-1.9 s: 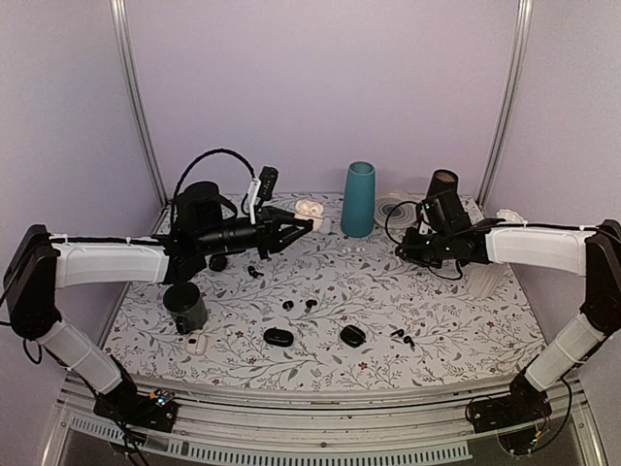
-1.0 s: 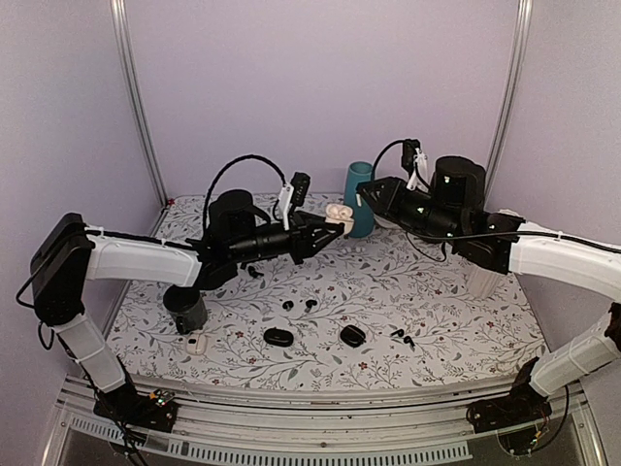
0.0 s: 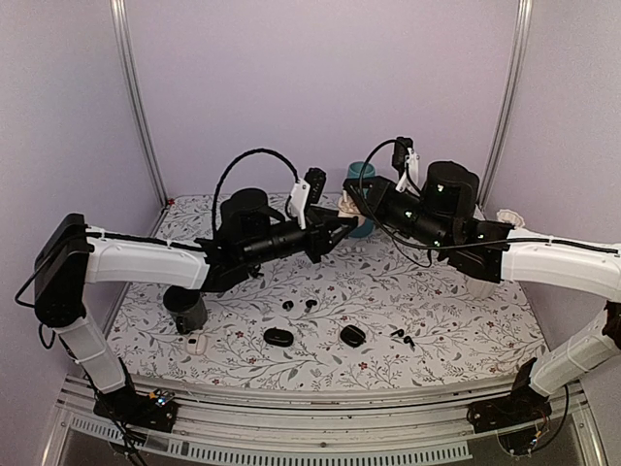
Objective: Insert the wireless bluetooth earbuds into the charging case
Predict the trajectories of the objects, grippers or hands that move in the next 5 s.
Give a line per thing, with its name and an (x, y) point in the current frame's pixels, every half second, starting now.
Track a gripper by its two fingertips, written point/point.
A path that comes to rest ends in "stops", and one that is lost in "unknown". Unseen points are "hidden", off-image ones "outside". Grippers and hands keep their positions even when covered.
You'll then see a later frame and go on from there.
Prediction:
white charging case: (350, 211) (349, 207) (349, 206) (349, 205) (348, 204) (346, 203) (344, 203) stops
robot's left gripper: (350, 218)/(355, 223) (351, 215)/(356, 220) (351, 213)/(357, 218) (350, 212)/(356, 217) (348, 210)/(354, 214) (346, 208)/(352, 212) (344, 208)/(351, 213) (342, 210)/(349, 214) (340, 210)/(346, 214) stops
robot's right gripper: (346, 184)/(350, 186) (348, 187)/(351, 189) (346, 189)/(350, 191) (346, 189)/(349, 191) (345, 190)/(349, 192) (344, 191)/(348, 193) (342, 194)/(347, 197) (337, 197)/(347, 202) (342, 196)/(356, 202) (341, 194)/(360, 198) (344, 195)/(366, 198)

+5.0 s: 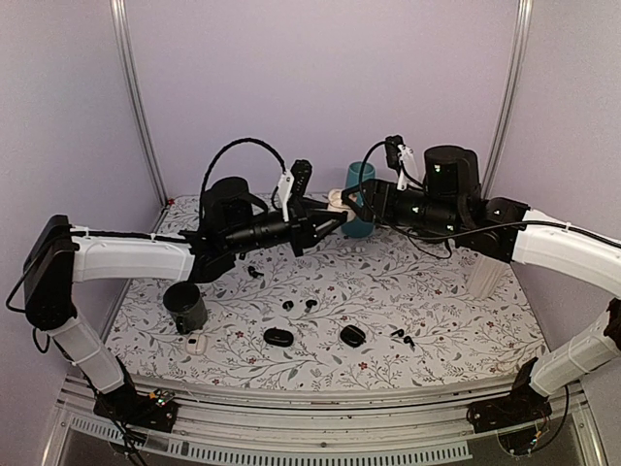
white charging case: (341, 204) (332, 202) (311, 193) (310, 193) (309, 193) (309, 193) (309, 193) (309, 195) (309, 195) (313, 199) (323, 213)
white earbud: (338, 201) (327, 199) (306, 190) (305, 190) (304, 190) (304, 190) (304, 190) (304, 192) (304, 192) (308, 196) (318, 210)
white earbud: (406, 321) (406, 321) (406, 321) (406, 321) (406, 321) (406, 321) (406, 321) (406, 321) (405, 318) (396, 279) (382, 226)
robot's left gripper: (340, 211)/(344, 217) (329, 209)/(332, 214) (310, 201)/(313, 206) (308, 200)/(312, 204) (308, 201)/(311, 205) (307, 200)/(310, 205) (307, 201)/(310, 205) (307, 202)/(310, 206) (307, 203)/(310, 207) (312, 208)/(315, 212) (321, 221)/(324, 223)
robot's right gripper: (344, 195)/(366, 198) (357, 195)/(379, 199) (386, 245)/(404, 251) (402, 301)/(416, 305) (403, 318)/(415, 319) (403, 316)/(413, 315) (405, 322)/(416, 321) (405, 321)/(412, 320) (406, 319)/(412, 318) (403, 268)/(408, 268) (386, 221)/(391, 221)

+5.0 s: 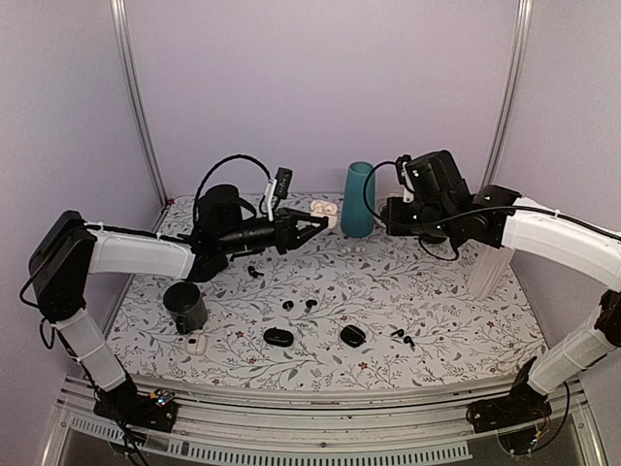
white charging case: (324, 214) (338, 214) (343, 215) (343, 212) (343, 210) (341, 207) (336, 201) (332, 198) stops
white earbud: (319, 211) (333, 211) (339, 212) (339, 208) (338, 206) (336, 203) (331, 198) (327, 195) stops
white earbud: (381, 221) (359, 206) (351, 202) (350, 203) (348, 204) (347, 202) (343, 199) hidden hidden (337, 193) (337, 197)
robot's left gripper: (323, 221)/(326, 224) (337, 222)/(339, 224) (342, 224)/(345, 226) (343, 220)/(345, 222) (343, 218)/(345, 220) (341, 213)/(344, 215) (337, 207)/(340, 210) (334, 206)/(337, 209) (332, 201)/(335, 204) (331, 203)/(332, 208) (331, 207)/(331, 212)
robot's right gripper: (383, 216)/(388, 216) (359, 198)/(364, 198) (351, 194)/(356, 193) (351, 194)/(356, 193) (349, 198)/(355, 197) (347, 196)/(352, 196) (340, 196)/(346, 195) (329, 196)/(344, 196) (347, 177)/(368, 179) (344, 174)/(354, 173) (336, 186)/(337, 183)

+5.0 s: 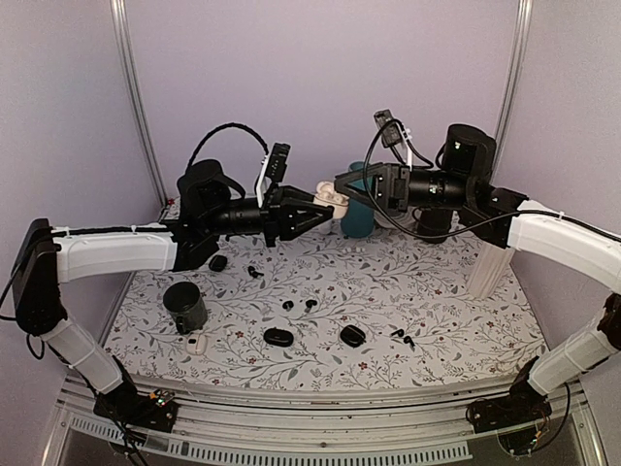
white charging case: (331, 199) (331, 199) (331, 198) (332, 194) (332, 195) (338, 198) (367, 207) (401, 252) (411, 276) (411, 281) (410, 282)
robot's left gripper: (331, 207)/(331, 213) (330, 205)/(331, 210) (331, 203)/(332, 207) (332, 200)/(333, 204) (332, 198)/(332, 201) (329, 195)/(332, 210) (314, 191)/(325, 208) (310, 194)/(324, 211) (307, 196)/(321, 213) stops
robot's right gripper: (335, 186)/(336, 183) (337, 187)/(335, 183) (337, 194)/(341, 190) (338, 197)/(341, 195) (339, 195)/(340, 194) (344, 198)/(346, 197) (375, 206)/(379, 207) (402, 249)/(407, 251) (408, 273)/(414, 275) (411, 274)/(419, 277) (409, 278)/(425, 284)

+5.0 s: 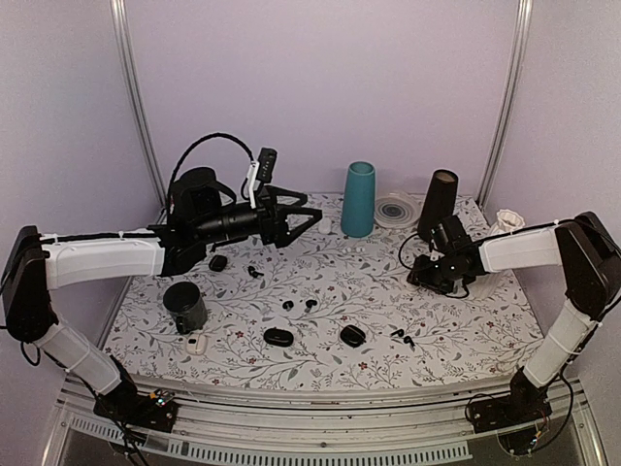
glossy black charging case: (352, 336) (352, 336) (352, 336) (352, 336) (352, 336) (352, 336) (352, 328) (353, 295) (366, 259) (364, 248) (363, 243)
robot's left gripper: (306, 198)/(320, 214) (305, 199)/(320, 214) (304, 201)/(320, 215) (300, 201)/(319, 213) (295, 201)/(315, 210) (294, 201)/(314, 209) (292, 202)/(313, 209) (294, 207)/(314, 212) (316, 212)/(328, 213) (338, 233)/(346, 234) (351, 241)/(356, 243)
robot's right gripper: (409, 278)/(425, 284) (408, 273)/(431, 281) (394, 272)/(420, 277) (366, 294)/(392, 293) (349, 330)/(371, 319) (344, 342)/(362, 329) (345, 342)/(358, 331) (346, 306)/(361, 295) (358, 269)/(374, 258) (357, 255)/(374, 243) (355, 252)/(371, 239)

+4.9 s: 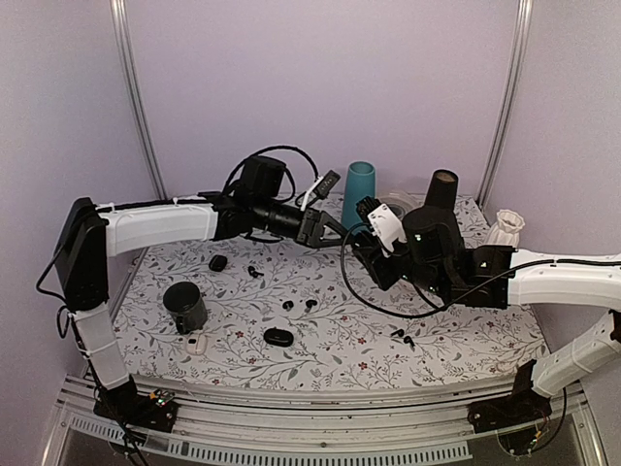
glossy black charging case: (363, 243) (362, 243) (360, 242) (342, 218) (332, 205) (329, 205) (333, 210) (334, 208) (333, 207) (332, 207) (336, 211)
robot's left gripper: (348, 240)/(354, 241) (358, 246)/(361, 246) (360, 245)/(362, 245) (334, 217)/(336, 218) (324, 207)/(324, 209) (323, 204)/(322, 208) (326, 212)/(324, 216) (326, 205)/(325, 209) (326, 207)/(324, 211) (326, 208)/(324, 212) (328, 214)/(326, 219)
robot's right gripper: (355, 251)/(372, 239) (354, 253)/(371, 240) (352, 254)/(373, 238) (343, 242)/(376, 222) (345, 211)/(369, 201) (345, 207)/(367, 199) (347, 199)/(368, 194) (352, 195)/(370, 188) (338, 212)/(356, 202) (343, 208)/(360, 200) (351, 198)/(369, 193)

